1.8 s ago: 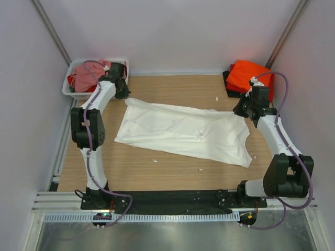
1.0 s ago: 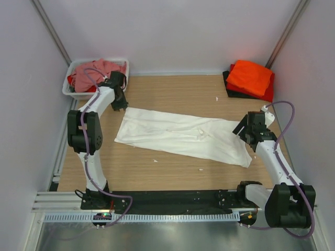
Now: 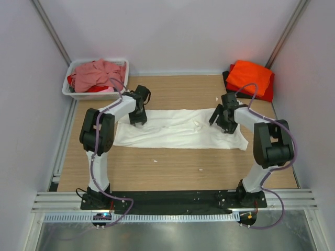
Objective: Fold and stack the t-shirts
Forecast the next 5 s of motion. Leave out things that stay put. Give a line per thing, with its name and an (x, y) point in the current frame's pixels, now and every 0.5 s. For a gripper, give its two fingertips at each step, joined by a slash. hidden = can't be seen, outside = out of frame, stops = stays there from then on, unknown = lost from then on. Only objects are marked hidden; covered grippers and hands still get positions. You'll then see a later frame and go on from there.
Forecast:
white t-shirt with black print: (181, 130) (164, 126) (171, 131) (173, 132) stops
robot's left gripper: (136, 126)/(142, 125) (145, 156)/(152, 154) (179, 167)/(186, 166) (172, 168)/(180, 167) (166, 170)/(173, 170) (177, 172)/(179, 172) (180, 174)/(180, 174) (162, 180)/(175, 178) (153, 169)/(164, 167) (140, 178)/(149, 176) (147, 182)/(155, 179)
robot's right gripper: (212, 125)/(225, 132) (181, 90)/(193, 94) (163, 82)/(174, 87) (163, 80)/(174, 85) (178, 83)/(191, 88) (193, 117)/(208, 122) (195, 125)/(209, 130) (197, 128)/(212, 133) (190, 157)/(205, 162) (193, 178)/(202, 181) (194, 182)/(198, 183)

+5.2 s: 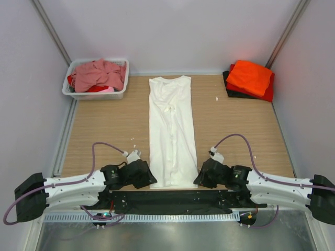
white t-shirt with black print: (172, 133) (172, 133) (172, 124) (172, 117) (172, 115) stops
robot's left gripper: (150, 183)/(156, 180) (153, 182)/(153, 182) (155, 158)/(155, 158) (154, 140)/(155, 140) (154, 130)/(154, 130) (153, 123)/(154, 123) (153, 122)/(154, 122) (148, 105)/(154, 103) (152, 129)/(157, 128) (155, 145)/(158, 144) (153, 143)/(157, 142)
robot's right gripper: (194, 182)/(197, 183) (197, 181)/(197, 181) (191, 156)/(191, 156) (193, 133)/(193, 133) (193, 125)/(194, 125) (191, 119)/(191, 119) (191, 118)/(192, 118) (188, 97)/(199, 100) (188, 124)/(188, 124) (188, 142)/(188, 142) (187, 142)/(190, 143)

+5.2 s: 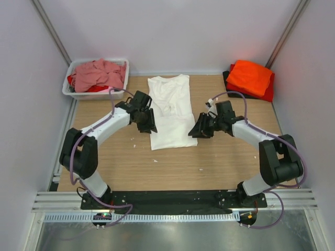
white t-shirt with black print: (171, 113) (171, 113) (171, 113) (171, 113) (171, 113) (171, 113) (173, 118) (173, 125) (174, 123) (175, 118) (175, 117)
robot's left gripper: (152, 133)/(157, 131) (155, 148)/(160, 147) (153, 150)/(158, 149) (145, 152)/(154, 150) (147, 152)/(155, 149) (152, 148)/(154, 147) (151, 150)/(151, 150) (146, 152)/(146, 152) (149, 137)/(149, 137) (149, 102)/(152, 100) (142, 106)/(151, 100)
robot's right gripper: (189, 134)/(193, 136) (191, 145)/(193, 146) (190, 150)/(194, 152) (194, 148)/(203, 152) (194, 143)/(197, 144) (195, 144)/(195, 144) (198, 148)/(198, 148) (202, 152)/(202, 152) (203, 137)/(203, 138) (196, 97)/(201, 101) (195, 100)/(207, 108)

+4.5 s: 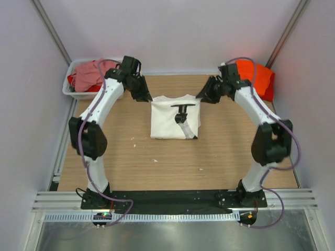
white t-shirt with black print: (175, 118) (175, 117) (175, 117) (175, 117) (174, 117) (183, 108) (200, 90) (211, 74) (228, 63) (249, 71) (250, 74)
robot's left gripper: (149, 102)/(152, 100) (142, 106)/(151, 100) (141, 111)/(150, 107) (148, 113)/(153, 110) (147, 112)/(155, 109) (127, 128)/(137, 125) (119, 145)/(129, 143) stops
robot's right gripper: (196, 97)/(201, 101) (195, 100)/(207, 108) (191, 104)/(202, 111) (187, 104)/(191, 107) (185, 109)/(186, 109) (194, 92)/(194, 93) (211, 66)/(211, 67) (222, 54)/(222, 54) (240, 43)/(240, 43) (263, 56)/(263, 56) (262, 61)/(264, 66)

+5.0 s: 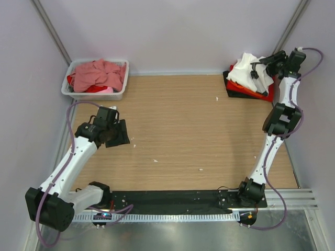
white t-shirt with black print: (250, 74) (254, 74) (253, 75) (253, 75) (253, 75) (253, 75) (252, 75) (254, 75) (256, 75) (258, 75) (261, 77)
robot's right gripper: (262, 61)/(265, 68) (285, 68)/(296, 78) (286, 35)/(288, 37) (269, 71)/(270, 72) (273, 69)/(279, 75) (295, 33)/(306, 45) (253, 55)/(262, 62) (220, 56)/(230, 60) (228, 63)/(233, 65) (226, 77)/(229, 78) (238, 88)/(240, 89)

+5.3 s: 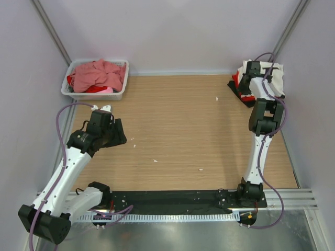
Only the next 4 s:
white t-shirt with black print: (261, 79) (261, 79) (261, 79) (261, 79) (261, 79) (257, 79) (251, 78) (246, 79) (242, 80)
stack of folded orange, red and black t-shirts: (256, 85) (256, 85) (256, 85) (256, 85) (256, 85) (254, 84) (250, 84) (244, 85) (238, 86)
robot's right gripper: (238, 92)/(240, 93) (221, 76)/(235, 79) (220, 84)/(232, 86) (225, 84)/(235, 85) (232, 85)/(232, 85) (224, 85)/(224, 85) (218, 86)/(218, 86) (201, 87)/(212, 87) (206, 70)/(220, 71)

